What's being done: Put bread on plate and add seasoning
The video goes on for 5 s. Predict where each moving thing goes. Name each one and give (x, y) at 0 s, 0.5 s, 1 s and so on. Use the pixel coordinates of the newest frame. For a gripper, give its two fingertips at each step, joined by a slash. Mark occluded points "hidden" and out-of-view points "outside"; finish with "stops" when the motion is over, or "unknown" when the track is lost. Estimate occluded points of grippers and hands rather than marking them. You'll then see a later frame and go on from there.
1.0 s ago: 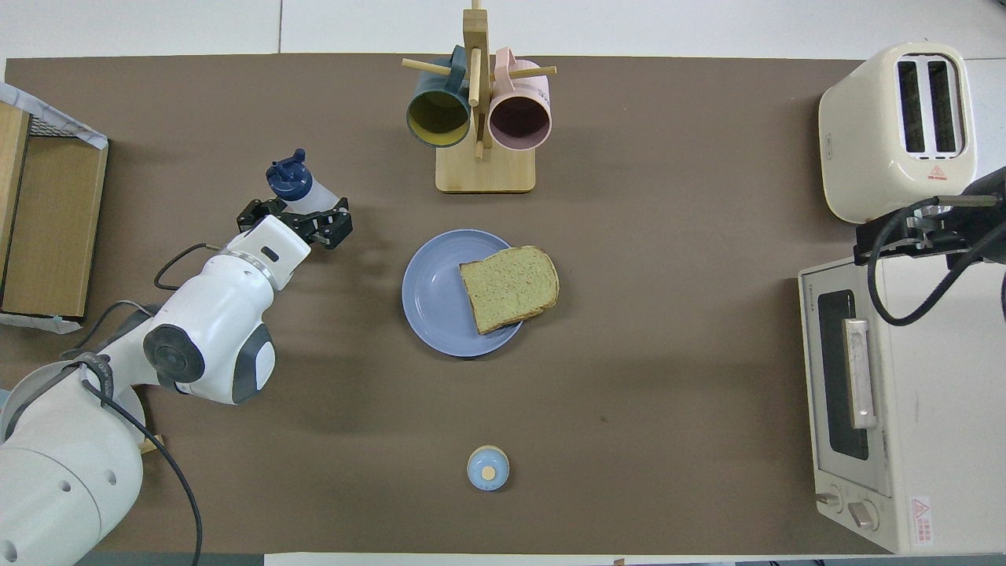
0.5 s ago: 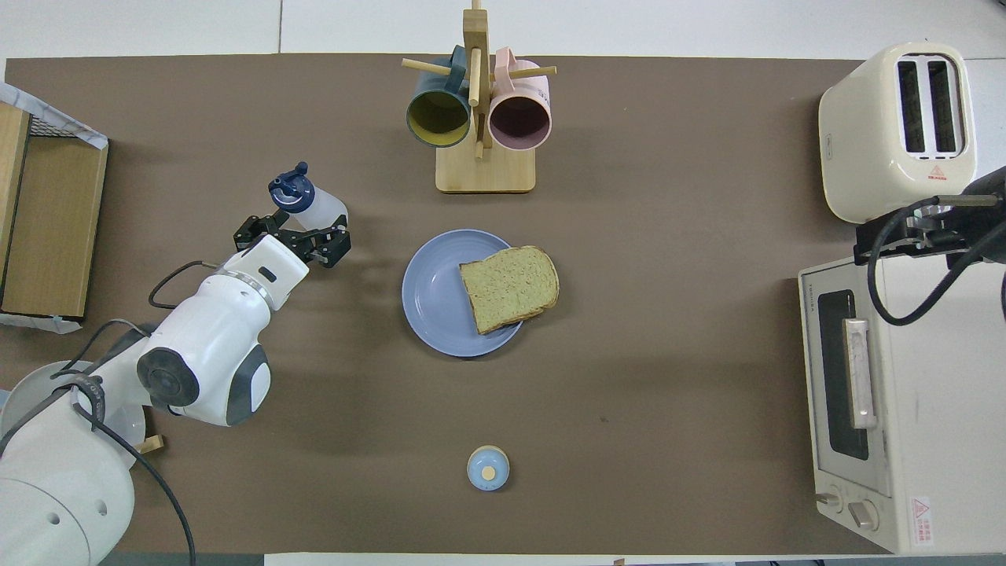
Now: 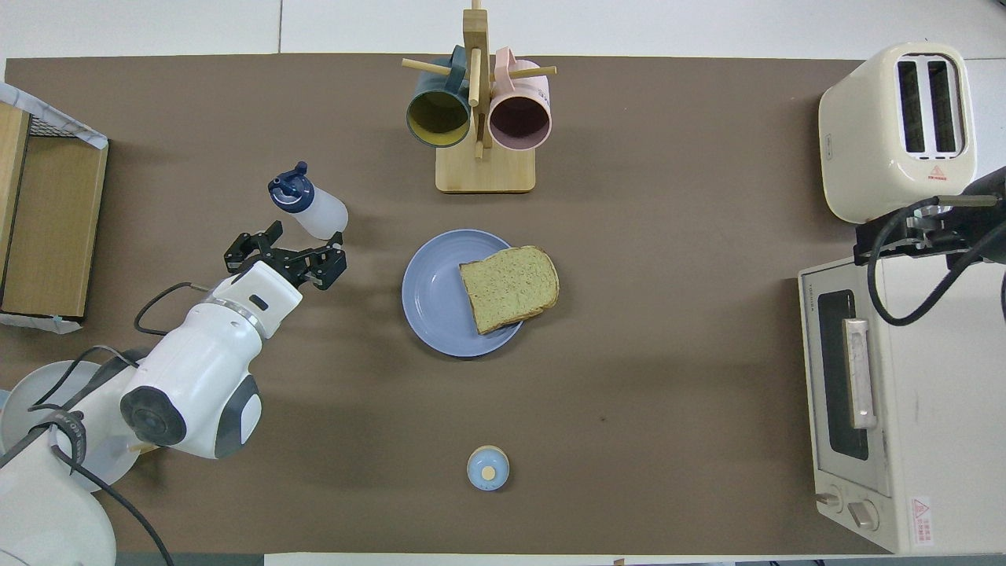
robot's left gripper: (334, 233)/(278, 224) (350, 243)/(290, 234) (370, 239)/(302, 233) (333, 216)/(252, 220) (214, 216)/(125, 221) (102, 273)/(13, 277) (104, 303)/(18, 307) (100, 299)/(11, 303) (83, 265)/outside (108, 249)/(27, 256) (77, 255)/outside

